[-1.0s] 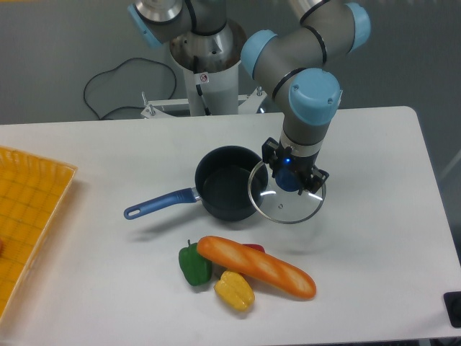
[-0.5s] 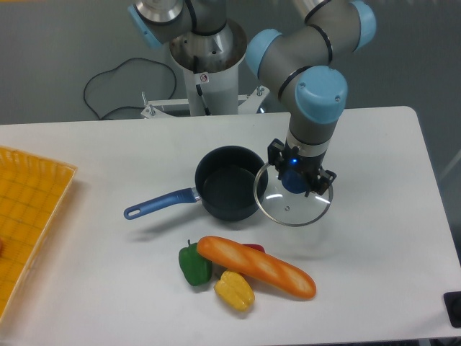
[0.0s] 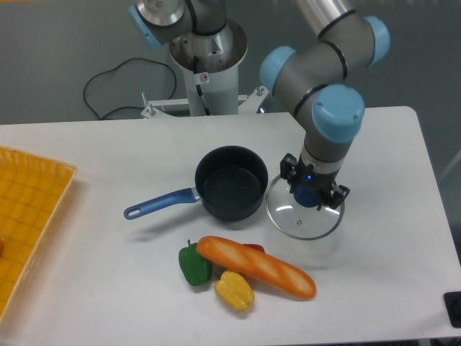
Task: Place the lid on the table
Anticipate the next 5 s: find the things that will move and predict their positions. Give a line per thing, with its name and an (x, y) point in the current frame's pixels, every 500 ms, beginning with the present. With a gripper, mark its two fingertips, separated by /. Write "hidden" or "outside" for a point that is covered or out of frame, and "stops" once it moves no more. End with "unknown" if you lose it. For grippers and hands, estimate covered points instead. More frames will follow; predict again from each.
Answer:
glass lid with blue knob: (305, 206) (311, 216) (313, 219) (313, 221) (314, 223) (316, 228) (318, 233) (321, 237) stops
gripper: (316, 204)/(296, 192) (324, 218)/(305, 205) (324, 221)/(305, 208) (324, 222)/(305, 209) (324, 225)/(305, 212) (328, 231)/(309, 218) (330, 235)/(311, 223) (332, 238)/(312, 226) stops

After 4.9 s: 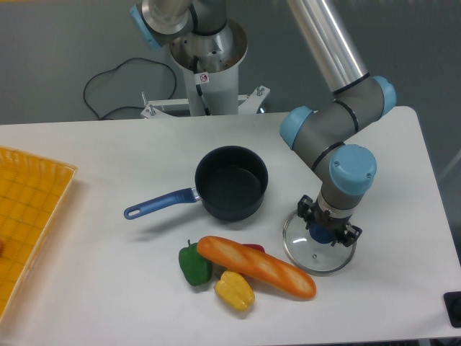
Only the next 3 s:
gripper: (331, 241)/(312, 229) (331, 241)/(311, 228) (332, 244)/(309, 228) (334, 244)/(308, 227) (340, 243)/(307, 222) (346, 235)/(312, 215) (349, 226)/(314, 206)

